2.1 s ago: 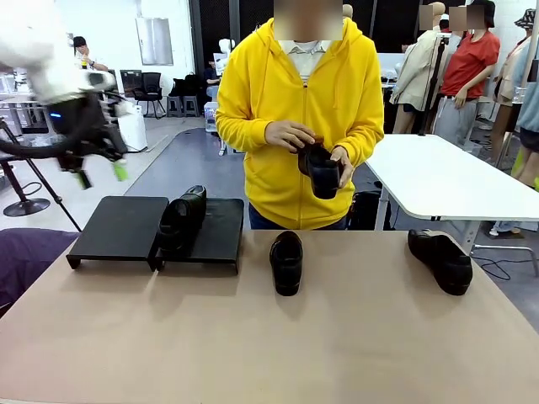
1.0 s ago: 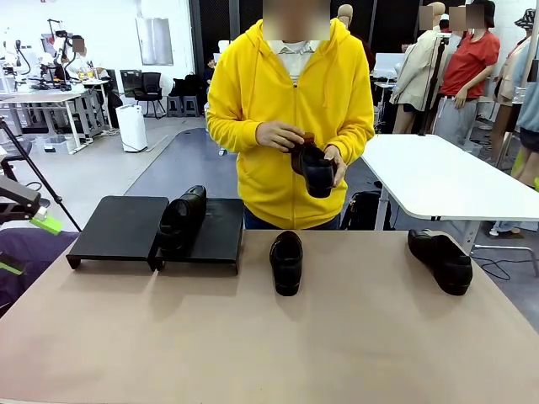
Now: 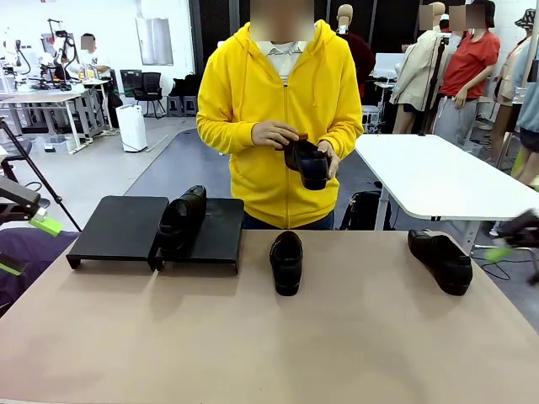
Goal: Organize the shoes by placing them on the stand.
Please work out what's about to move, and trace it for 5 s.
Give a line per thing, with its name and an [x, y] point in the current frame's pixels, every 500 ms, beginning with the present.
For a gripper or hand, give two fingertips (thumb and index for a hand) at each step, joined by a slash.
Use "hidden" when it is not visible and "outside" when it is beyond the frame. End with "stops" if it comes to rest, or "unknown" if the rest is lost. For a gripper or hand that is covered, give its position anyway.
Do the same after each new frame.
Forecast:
black buckled shoe: [440, 261] [440, 261] [440, 261] [440, 261] [440, 261] [440, 261] [440, 261] [442, 259] [455, 260] [484, 269] [481, 264]
black leather shoe: [307, 162] [310, 160] [311, 160] [313, 160] [316, 161] [319, 163] [320, 163] [319, 162] [319, 162] [322, 165] [326, 194]
brown wooden shoe brush: [291, 136] [293, 134] [292, 134] [295, 134] [298, 135] [301, 136] [300, 134] [289, 128] [281, 125] [286, 127] [291, 130]
hand on the left: [297, 131]/[298, 139] [300, 129]/[300, 136] [301, 129]/[301, 137] [303, 129]/[303, 138] [305, 130]/[305, 138] [307, 130]/[307, 139] [305, 128]/[305, 137] [289, 122]/[295, 130] [276, 120]/[288, 126] [280, 122]/[292, 129] [284, 124]/[296, 131]
hand on the right: [319, 150]/[328, 178] [321, 148]/[330, 176] [323, 147]/[332, 176] [325, 148]/[334, 176] [328, 148]/[337, 177] [330, 149]/[340, 179] [331, 149]/[341, 179] [331, 148]/[341, 178] [330, 148]/[340, 179] [333, 151]/[343, 181] [338, 182]/[347, 210]
robot's right gripper: outside/[500, 258] [470, 278]/[430, 267] [473, 260]/[433, 251] [464, 233]/[428, 227] [449, 252]/[416, 247] [445, 260]/[412, 256] [438, 262]/[418, 260] [433, 261]/[430, 261] [452, 247]/[450, 247] [501, 259]/[499, 259] [486, 261]/[484, 261]

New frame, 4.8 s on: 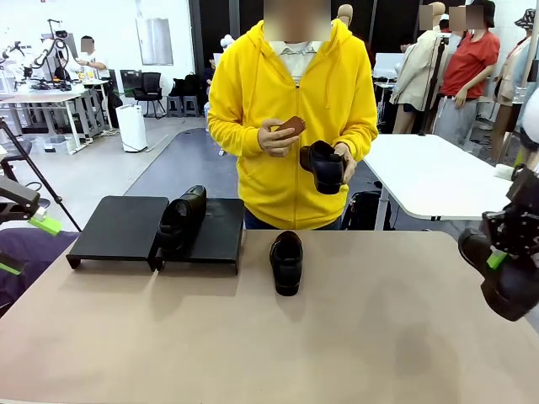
black buckled shoe: [502, 274] [450, 249] [519, 238] [460, 251] [370, 271] [279, 290] [250, 309] [239, 330] [237, 329] stops
black leather shoe: [323, 166] [329, 237] [330, 261] [330, 266] stops
brown wooden shoe brush: [289, 129] [295, 131] [295, 134] [289, 140] [283, 147] [276, 154] hidden hidden hidden hidden hidden
hand on the left: [282, 123]/[294, 130] [287, 125]/[299, 133] [287, 127]/[299, 136] [283, 133]/[294, 143] [278, 140]/[288, 151] [273, 147]/[281, 160] outside outside outside outside [259, 226]/[253, 234]
hand on the right: [335, 152]/[344, 183] [342, 227]/[351, 252] [342, 255]/[350, 277] [339, 251]/[347, 270] [335, 241]/[344, 254] [332, 230]/[340, 239] [333, 228]/[342, 237] [331, 229]/[340, 237] [335, 229]/[344, 237] [344, 228]/[351, 237] [347, 229]/[354, 237]
robot's right gripper: [495, 267]/[493, 266] [446, 246]/[445, 246] outside [537, 258]/[535, 257] [431, 254]/[429, 254] [270, 279]/[269, 278] [227, 306]/[225, 306] [222, 328]/[221, 328] [221, 332]/[215, 332] [234, 311]/[206, 306] [392, 266]/[348, 253]

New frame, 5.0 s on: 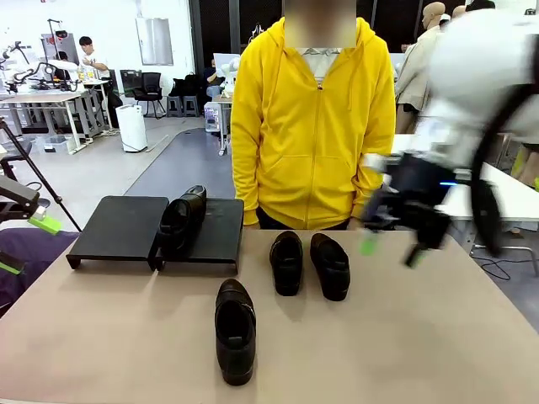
hand on the left: [259, 226]/[253, 234] [255, 227]/[251, 235] [252, 227]/[247, 234] [249, 226]/[243, 233] [248, 216]/[241, 225] [247, 204]/[241, 214] [247, 199]/[241, 211] [247, 206]/[242, 217] [248, 201]/[244, 212] [248, 196]/[244, 206] [250, 196]/[244, 206]
hand on the right: [347, 229]/[354, 237] [346, 229]/[353, 237] [344, 228]/[352, 236] [342, 227]/[351, 234] [346, 223]/[353, 229] [351, 219]/[355, 224] [355, 214]/[357, 219] [358, 208]/[357, 213] [358, 196]/[357, 202] [358, 194]/[356, 200] outside
robot's left gripper: [56, 231]/[24, 266] [56, 231]/[24, 265] [56, 231]/[24, 265] [59, 233]/[25, 267] [240, 292]/[189, 326] [263, 305]/[214, 333] [233, 311]/[184, 325] [230, 317]/[185, 325] [233, 325]/[190, 334] [227, 327]/[205, 333] [221, 332]/[218, 332]
robot's right gripper: [392, 266]/[348, 253] [523, 286]/[488, 257] [517, 288]/[481, 261] stops

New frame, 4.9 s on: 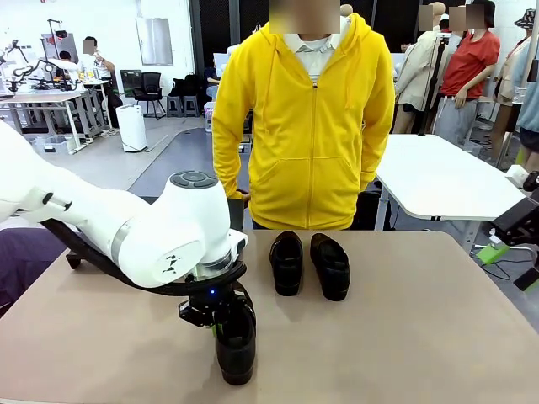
black buckled shoe: [235, 332] [232, 329] [208, 267] [210, 263] [209, 263] [218, 224] [214, 206] [215, 211] [218, 220] stops
hand on the left: [250, 196]/[244, 206] outside outside outside outside outside [260, 227]/[255, 235] stops
hand on the right: outside [358, 226]/[364, 234] [323, 226]/[337, 231] [339, 228]/[347, 236] [354, 230]/[360, 237] [350, 229]/[357, 237] stops
robot's left gripper: [221, 332]/[216, 333] [218, 325]/[215, 325] [190, 264]/[188, 264] [193, 262]/[190, 262] [192, 263]/[190, 264] [201, 224]/[199, 224] [197, 213]/[196, 213] [203, 221]/[201, 221] [206, 223]/[202, 223] [214, 216]/[193, 219] [230, 195]/[197, 196]

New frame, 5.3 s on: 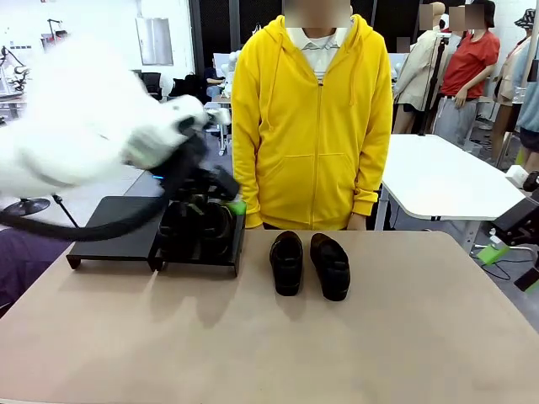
robot's left gripper: [244, 209]/[211, 208] [77, 267]/[48, 274] [50, 275]/[19, 285] stops
robot's right gripper: [519, 289]/[483, 261] [519, 289]/[483, 261] [519, 289]/[483, 261] [519, 289]/[483, 261] [519, 289]/[483, 261] [419, 241]/[379, 224] [326, 262]/[288, 253] [335, 264]/[297, 260] [333, 242]/[298, 240] [320, 248]/[285, 247] [318, 255]/[284, 255]

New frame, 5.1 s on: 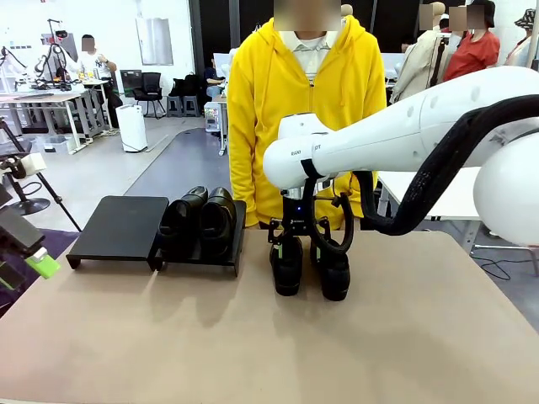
black leather shoe: [286, 263] [286, 263] [286, 263] [285, 263] [286, 255] [295, 258] [309, 272] [323, 286] [280, 310] [238, 334] [230, 341]
robot's right gripper: [317, 257]/[282, 257] [311, 263]/[278, 263] [304, 267]/[283, 266] [299, 268]/[295, 267] [297, 263]/[296, 263] [338, 254]/[336, 254] [368, 283]/[366, 282] [345, 298]/[343, 298] [271, 351]/[269, 350] [248, 347]/[246, 346] [248, 350]/[237, 348]

